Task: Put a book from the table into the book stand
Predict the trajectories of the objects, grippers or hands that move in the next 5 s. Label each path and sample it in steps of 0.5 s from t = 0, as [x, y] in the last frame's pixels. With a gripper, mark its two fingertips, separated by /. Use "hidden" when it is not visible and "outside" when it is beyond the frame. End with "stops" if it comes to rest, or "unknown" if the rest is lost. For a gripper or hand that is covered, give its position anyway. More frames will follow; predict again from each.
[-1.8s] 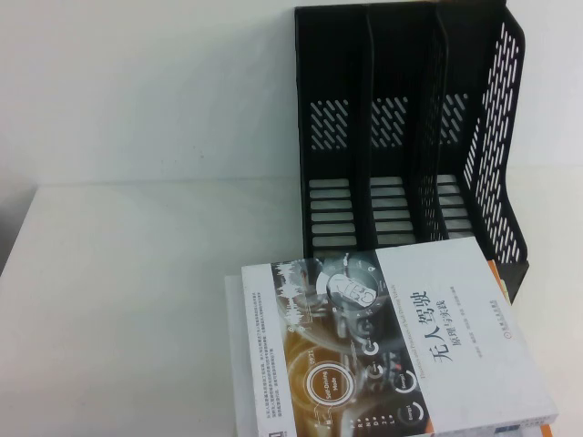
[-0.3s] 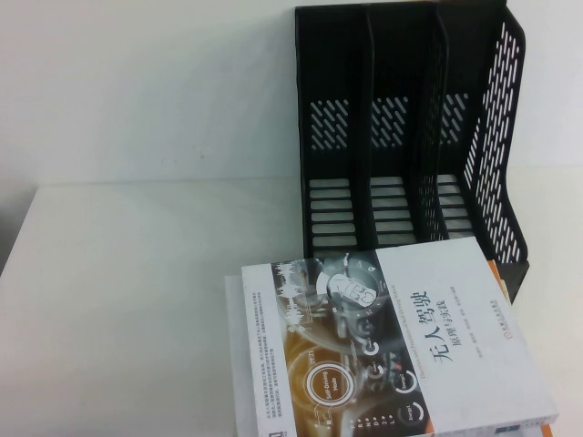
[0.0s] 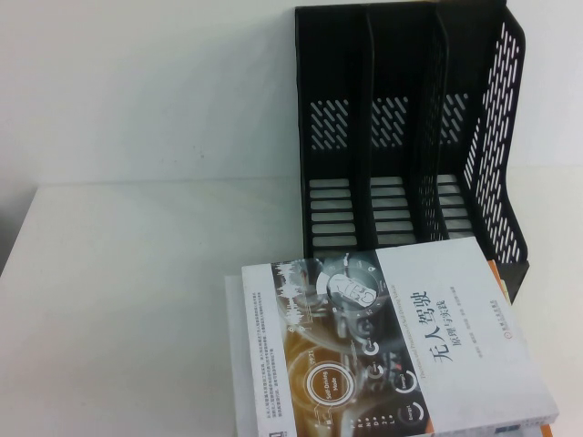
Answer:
white book with brown dashboard cover: [383, 344] [383, 344] [383, 344] [383, 344] [379, 344] [358, 343] [349, 342] [343, 341] [343, 341] [339, 341] [304, 337]
white book with car suspension cover: [374, 352] [374, 352] [374, 352] [374, 352] [371, 352] [354, 351] [345, 351] [340, 351] stops
robot's left gripper: outside outside outside [57, 395]/[57, 395] [170, 352]/[171, 351] [207, 329]/[227, 312] [177, 307]/[193, 284] [155, 319]/[175, 299] [163, 327]/[180, 303] [164, 324]/[180, 300] [172, 330]/[192, 298]
robot's right gripper: outside outside outside outside [543, 344]/[543, 344] [495, 350]/[495, 350] [484, 349]/[484, 349] [483, 350]/[484, 350] [486, 347]/[487, 347] [483, 346]/[484, 346] [442, 350]/[442, 350]

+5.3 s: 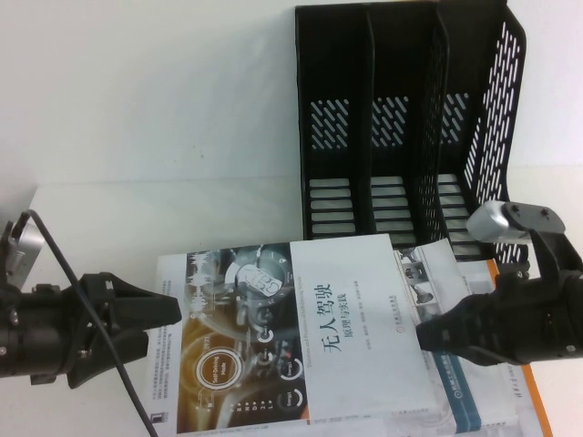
white book with brown dashboard cover: [283, 334] [277, 333] [280, 332] [272, 332] [244, 331] [223, 309] [197, 258] [219, 188] [269, 111] [290, 96] [300, 109]
robot's left gripper: [162, 337]/[185, 308] [138, 343]/[159, 309] [160, 354]/[174, 318] [162, 348]/[172, 310] [161, 338]/[165, 328] [148, 299]/[151, 292] [118, 226]/[122, 219] [178, 85]/[185, 77] [232, 36]/[241, 28] [258, 33]/[266, 26] [273, 57]/[282, 52]
robot's right gripper: [414, 333]/[414, 333] [413, 328]/[413, 328] [415, 332]/[415, 332] [403, 340]/[403, 340] [374, 341]/[375, 341] [408, 356]/[409, 356] [472, 371]/[472, 371] [483, 348]/[484, 348] outside outside outside

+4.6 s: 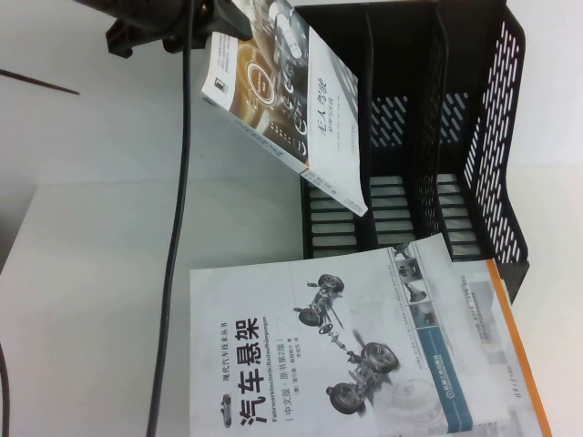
white book with brown dashboard cover: [292, 96] [302, 112] [310, 127] [314, 138] [318, 150] stops
robot's left gripper: [256, 34]/[264, 27] [277, 67]/[286, 61] [307, 76]/[316, 71] [328, 120]/[337, 117] [301, 78]/[338, 68] outside outside outside [287, 229]/[288, 230] [170, 219]/[170, 219] [42, 66]/[42, 66]

